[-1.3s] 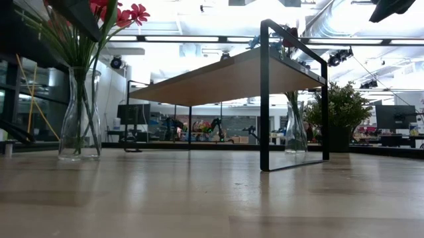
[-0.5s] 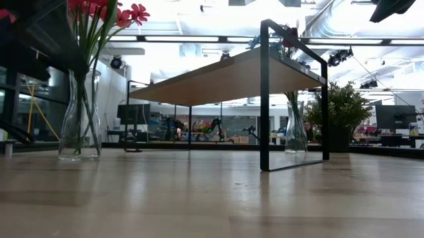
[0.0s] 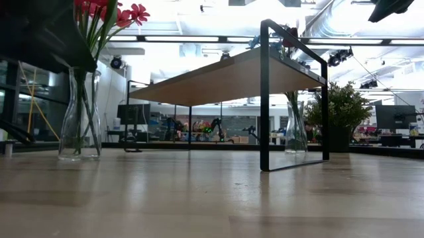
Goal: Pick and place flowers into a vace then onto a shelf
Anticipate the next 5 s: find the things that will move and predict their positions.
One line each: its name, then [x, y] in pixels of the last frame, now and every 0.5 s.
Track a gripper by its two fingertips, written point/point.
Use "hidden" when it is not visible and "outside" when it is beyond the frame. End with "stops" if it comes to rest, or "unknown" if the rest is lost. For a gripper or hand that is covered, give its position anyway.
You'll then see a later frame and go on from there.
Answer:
glass vase with pink-red flowers: [82, 86] [82, 86] [82, 86] [82, 86] [83, 86] [84, 86] [88, 86] [97, 85] [100, 85] [102, 83] [105, 77]
robot's left gripper: [63, 76]/[100, 73] [48, 90]/[89, 92] [67, 95]/[108, 98] [66, 98]/[107, 102] [76, 98]/[116, 104] [81, 98]/[120, 104] [90, 94]/[126, 101] [99, 93]/[134, 98] [100, 94]/[135, 98] [93, 100]/[127, 105] [100, 100]/[119, 103]
robot's right gripper: [380, 10]/[371, 23] [381, 10]/[371, 23] [381, 10]/[371, 23] [383, 10]/[373, 23] [386, 9]/[376, 23] [386, 9]/[376, 23] [393, 8]/[381, 23] [399, 7]/[385, 23] stops

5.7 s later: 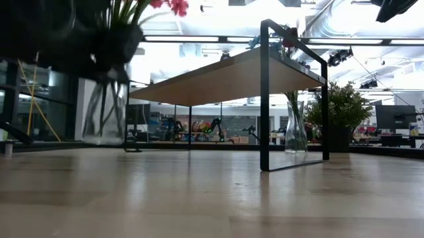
glass vase with pink-red flowers: [110, 69] [141, 38] [173, 7] [171, 14] [172, 28] [176, 36] [179, 40] stops
robot's left gripper: [109, 86]/[129, 87] [142, 21]/[161, 13] outside [164, 18]/[180, 18] [166, 38]/[181, 38] [170, 61]/[185, 60] [177, 64]/[192, 64] [174, 69]/[194, 69] [174, 69]/[194, 69] [174, 68]/[194, 68] [173, 60]/[196, 60]
robot's right gripper: [393, 9]/[380, 23] [393, 9]/[380, 23] [389, 9]/[376, 23] [382, 10]/[371, 22] stops

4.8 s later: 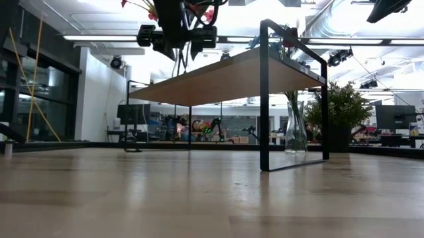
robot's left gripper: [174, 60]/[195, 60] [171, 61]/[199, 61] [173, 66]/[202, 66] [173, 64]/[202, 65] [174, 59]/[204, 60] [176, 47]/[207, 42] [176, 27]/[210, 4] [168, 18]/outside [163, 22]/outside stops
robot's right gripper: [379, 12]/[369, 24] [383, 12]/[372, 24] [383, 12]/[372, 24] [382, 10]/[371, 23] [382, 9]/[371, 21] [379, 9]/[369, 21] [363, 20]/[358, 28] [343, 31]/[344, 38] [349, 31]/[347, 39] [335, 29]/[339, 38] [333, 72]/[352, 74]

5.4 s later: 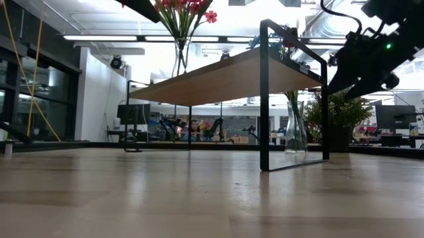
robot's right gripper: [326, 95]/[344, 98] [312, 98]/[327, 100] [307, 111]/[324, 110] [294, 120]/[309, 118] [285, 117]/[302, 117] [285, 118]/[302, 117] [285, 118]/[302, 117] [286, 118]/[301, 117] [286, 118]/[301, 118] stops

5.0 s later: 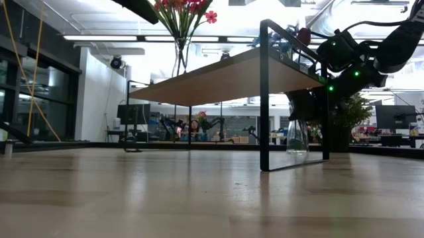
glass vase with blue flowers and red rose: [295, 95] [295, 95] [294, 95] [294, 95] [293, 95] [289, 91] [284, 88] [280, 71] [282, 38] [289, 17] [298, 9]
robot's left gripper: [157, 27]/outside [157, 27]/outside [157, 27]/outside [157, 28]/outside [156, 28]/outside [156, 28]/outside [155, 29]/outside [152, 30]/outside [156, 25]/outside [145, 6]/outside outside
robot's right gripper: [289, 120]/[299, 121] [290, 123]/[301, 125] [288, 124]/[300, 125] [288, 124]/[301, 125] [284, 116]/[296, 118] [287, 116]/[294, 117] [286, 113]/[293, 115] [271, 91]/[278, 92] [275, 59]/[282, 60] [279, 20]/[285, 25] outside

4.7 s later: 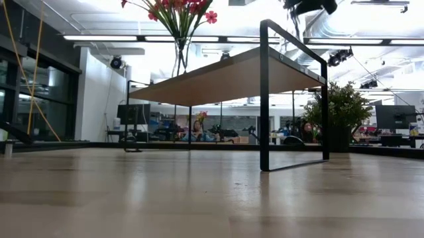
glass vase with blue flowers and red rose: [293, 12] [302, 7] [294, 2] [268, 5] [265, 10] [261, 11] [257, 13] [255, 14] stops
robot's right gripper: [283, 9]/[288, 15] outside outside outside outside outside/[262, 8] [248, 10]/[257, 19] [246, 14]/[256, 23] [244, 13]/[257, 26] [243, 12]/[257, 25] [247, 17]/[261, 28]

